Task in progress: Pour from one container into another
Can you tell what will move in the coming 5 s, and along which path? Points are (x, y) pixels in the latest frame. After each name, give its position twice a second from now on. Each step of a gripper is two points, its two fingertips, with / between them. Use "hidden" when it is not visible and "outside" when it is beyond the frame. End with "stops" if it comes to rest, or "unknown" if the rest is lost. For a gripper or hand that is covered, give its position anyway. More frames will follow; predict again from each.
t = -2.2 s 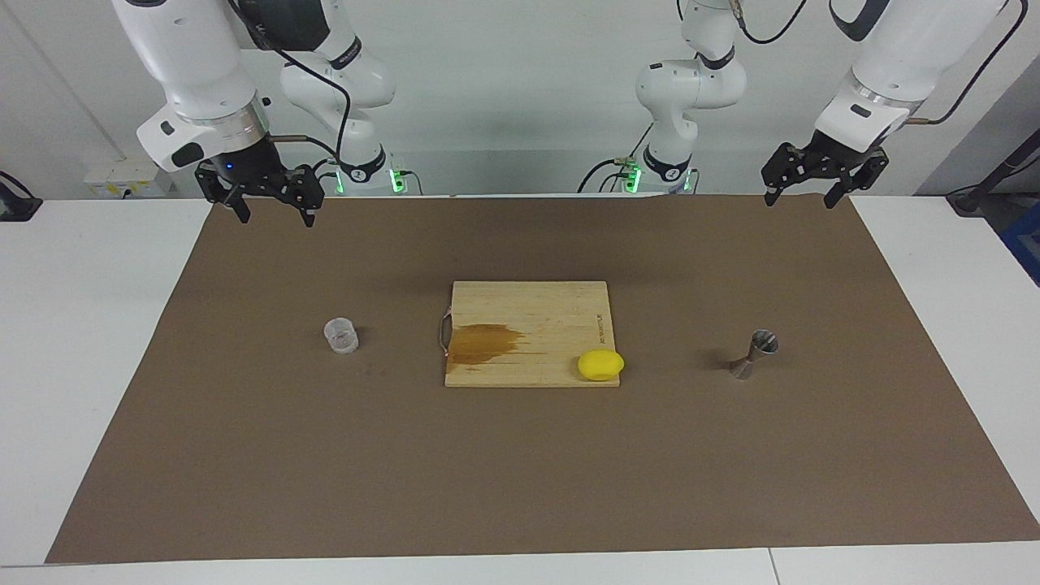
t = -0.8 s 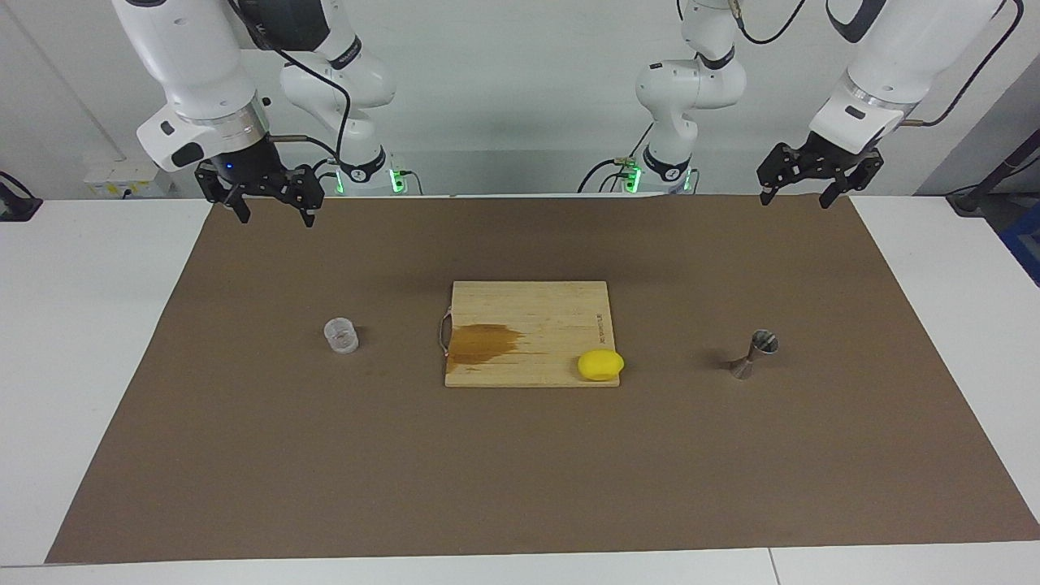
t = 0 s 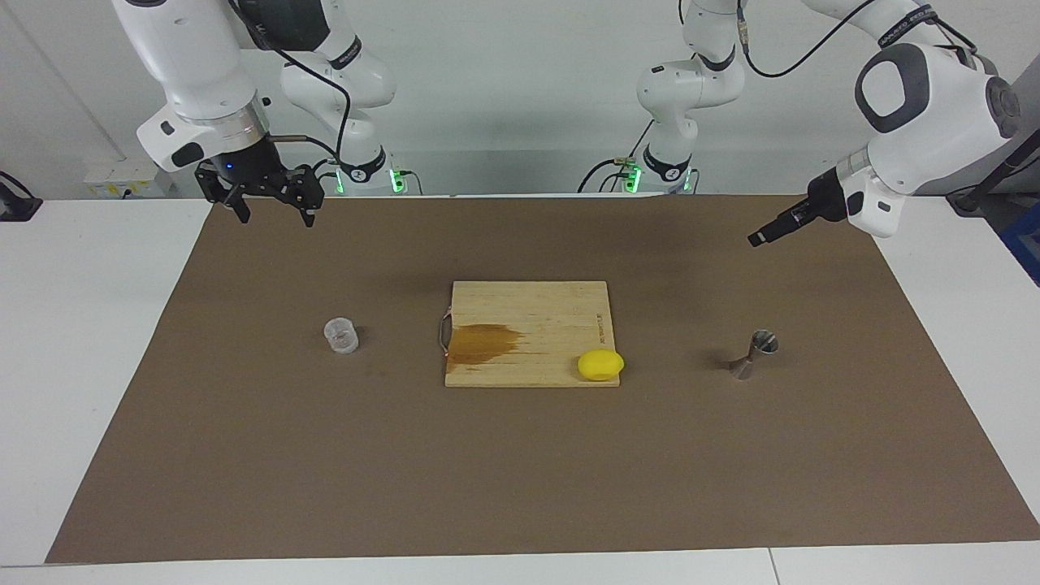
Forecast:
metal jigger: (754, 354) (754, 354) (754, 354) (754, 354) (754, 354) (754, 354) (754, 354) (754, 354) (754, 354) (750, 355) (703, 344)
robot's left gripper: (756, 239)/(784, 223) (758, 277)/(754, 245) (774, 296)/(744, 262) (807, 306)/(764, 276) (796, 331)/(753, 302) (795, 350)/(752, 322) (792, 357)/(749, 329) (787, 357)/(751, 334) (781, 356)/(753, 339) (777, 356)/(753, 340) (715, 339)/(693, 318)

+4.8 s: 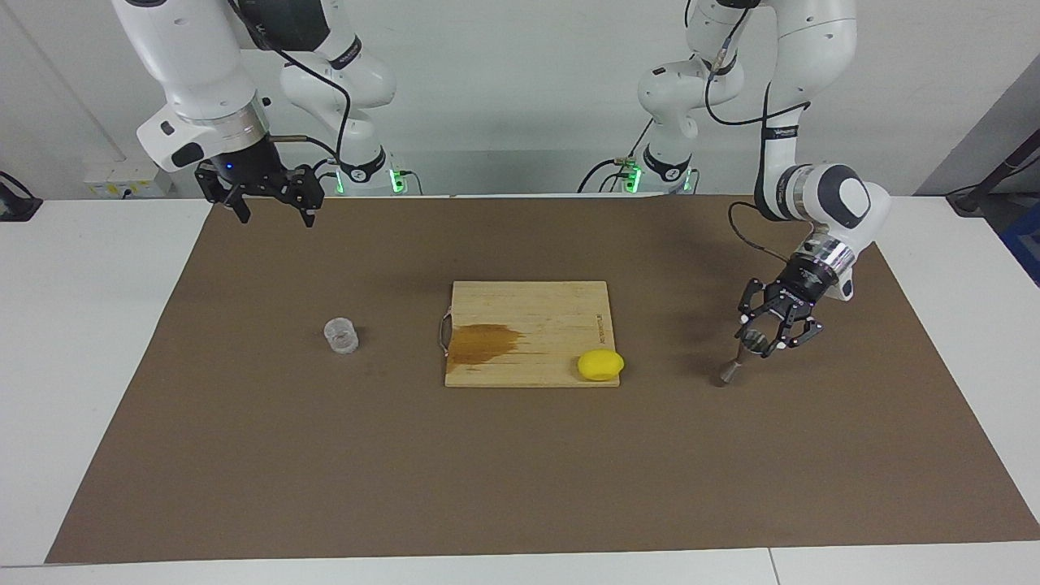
metal jigger: (743, 356) (617, 318) (520, 304) (492, 323) stops
robot's left gripper: (742, 349)/(718, 330) (634, 317)/(617, 293) (524, 304)/(511, 281) (491, 328)/(480, 305) (487, 328)/(477, 306) (491, 330)/(481, 308) (489, 329)/(479, 308) (497, 335)/(479, 296) (519, 323)/(495, 284) (640, 351)/(608, 320) (754, 357)/(734, 336)
robot's right gripper: (249, 218)/(308, 222) (249, 218)/(308, 222) (249, 218)/(308, 222) (248, 218)/(308, 222) (245, 229)/(299, 239) (256, 257)/(281, 287) (273, 296)/(281, 332) (299, 307)/(300, 344) (311, 314)/(308, 352) (324, 320)/(322, 356) (338, 318)/(334, 353)

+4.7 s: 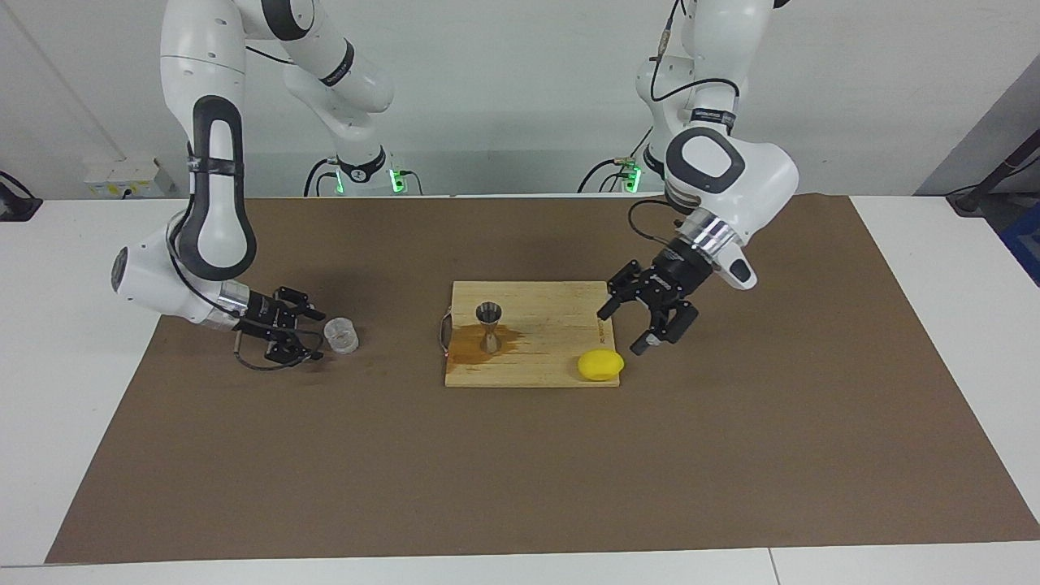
small clear plastic cup: (341, 335) (341, 335) (341, 335) (342, 330) (348, 327) (391, 320) (434, 312) (454, 310) stops
robot's left gripper: (697, 359)/(663, 332) (787, 338)/(772, 317) (805, 292)/(824, 276) (771, 254)/(817, 250) (780, 201)/(834, 201) stops
robot's right gripper: (331, 319)/(328, 354) (342, 317)/(337, 353) (349, 316)/(343, 349) (349, 323)/(345, 343) (367, 318)/(364, 340) (409, 315)/(406, 337) (438, 307)/(436, 330) (453, 307)/(452, 330) (457, 305)/(462, 326) stops

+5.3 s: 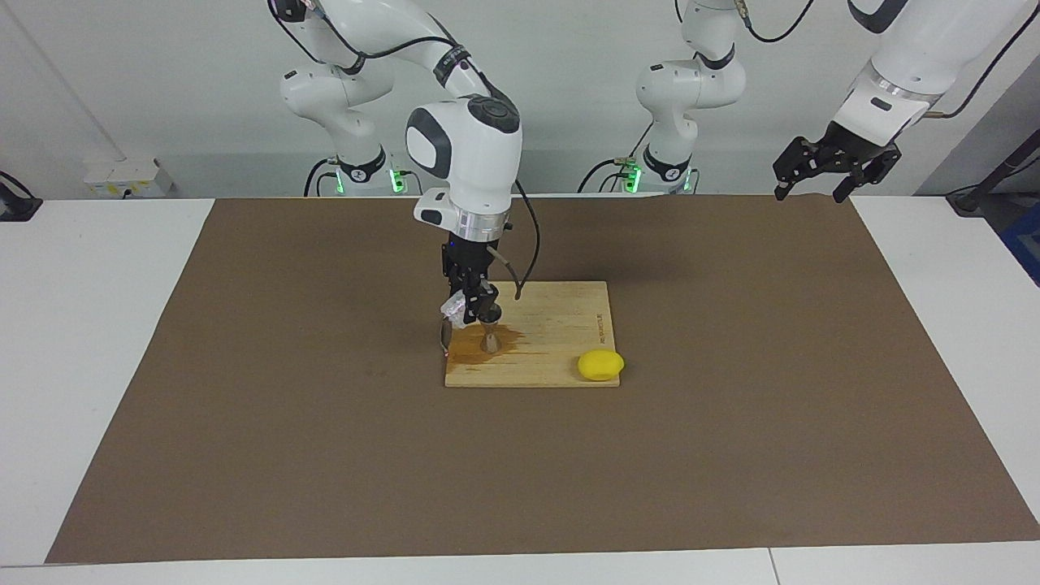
small clear plastic cup: (458, 307) (460, 305) (461, 305) (462, 308) (456, 314) (417, 330) (350, 343) (320, 348) stops
robot's right gripper: (456, 303)/(469, 321) (458, 303)/(471, 320) (464, 301)/(475, 318) (459, 303)/(467, 323) (454, 310)/(458, 331) (412, 327)/(411, 350) (354, 339)/(351, 361) (326, 343)/(322, 364) (332, 338)/(324, 366) (303, 324)/(292, 361) (301, 309)/(326, 332)

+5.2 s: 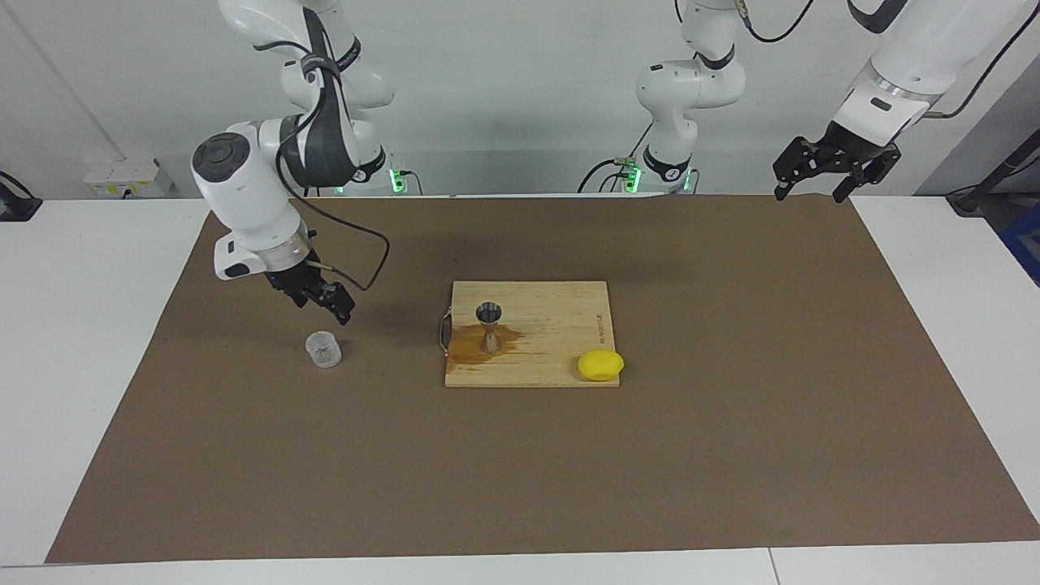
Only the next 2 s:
robot's right gripper: (305, 305)/(344, 321) (274, 255)/(329, 264) (265, 226)/(323, 233) stops

